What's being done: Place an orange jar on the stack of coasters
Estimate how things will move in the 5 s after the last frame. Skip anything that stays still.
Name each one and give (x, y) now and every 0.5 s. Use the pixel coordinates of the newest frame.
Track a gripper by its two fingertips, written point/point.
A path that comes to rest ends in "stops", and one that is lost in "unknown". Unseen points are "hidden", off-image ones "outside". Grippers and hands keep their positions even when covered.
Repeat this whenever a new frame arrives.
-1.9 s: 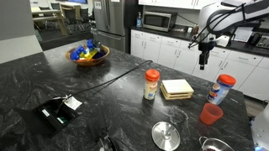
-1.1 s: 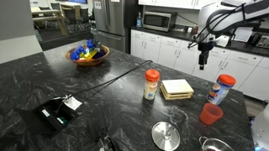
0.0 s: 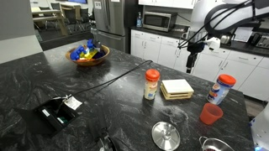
gripper: (191, 67)/(188, 73) (191, 67)/(188, 73) (180, 65)/(177, 70) (174, 65)/(169, 70) (173, 65)/(168, 70) (167, 66)/(162, 71) (163, 67)/(159, 74) (156, 70)/(153, 78) (153, 65)/(150, 75) (153, 71)/(151, 81) (153, 74)/(151, 85)

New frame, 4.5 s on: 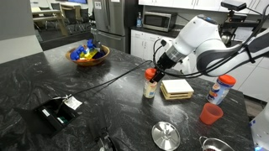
cream jar with orange lid: (150, 83) (150, 83) (149, 82) (148, 81) (145, 73) (148, 59) (161, 47) (168, 53) (174, 60) (179, 66) (179, 70)
gripper: (153, 71)/(151, 82) (153, 74)/(151, 84) (152, 74)/(150, 83) (151, 74)/(148, 82) (149, 65)/(146, 72) (152, 52)/(148, 58) (165, 40)/(162, 46) (174, 45)/(171, 50) (178, 54)/(176, 60) (182, 58)/(180, 64) (182, 63)/(180, 69)

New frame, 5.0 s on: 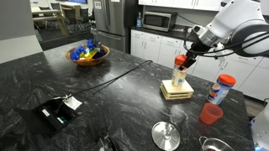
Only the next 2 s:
gripper: (182, 63)/(180, 69) (181, 63)/(180, 70) (182, 61)/(179, 69) (181, 58)/(179, 65) (181, 48)/(178, 54)

